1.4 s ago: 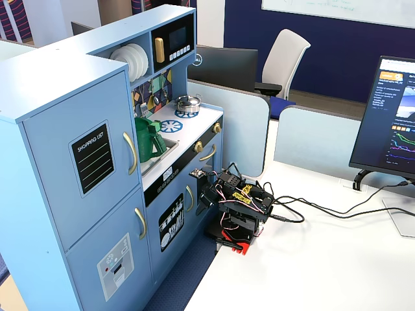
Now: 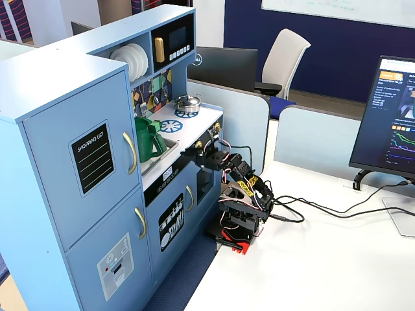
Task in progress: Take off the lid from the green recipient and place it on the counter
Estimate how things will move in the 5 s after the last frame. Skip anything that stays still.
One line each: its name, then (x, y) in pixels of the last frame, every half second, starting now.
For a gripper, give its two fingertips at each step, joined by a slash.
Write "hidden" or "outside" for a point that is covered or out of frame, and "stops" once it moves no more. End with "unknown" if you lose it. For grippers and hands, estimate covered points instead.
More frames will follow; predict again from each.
green lid: (143, 125) (143, 125) (143, 125) (143, 125) (143, 125) (143, 125) (143, 122) (148, 114) (164, 107) (169, 112) (174, 118)
black robot gripper: (180, 154)/(182, 152) (165, 145)/(175, 135) (153, 138)/(168, 124) (146, 134)/(160, 121) (142, 132)/(155, 120) (143, 128)/(153, 119) (145, 121)/(152, 115) (151, 112)/(159, 108) (169, 105)/(177, 101) (173, 110)/(181, 106) (178, 114)/(185, 111)

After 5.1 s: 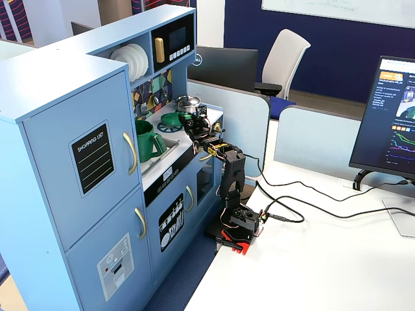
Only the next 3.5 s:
black robot gripper: (178, 115)/(186, 112) (176, 120)/(187, 116) (174, 124)/(189, 119) (172, 129)/(190, 122) (171, 133)/(189, 124) (179, 159)/(190, 152) (188, 190)/(193, 186) (193, 209)/(194, 207)

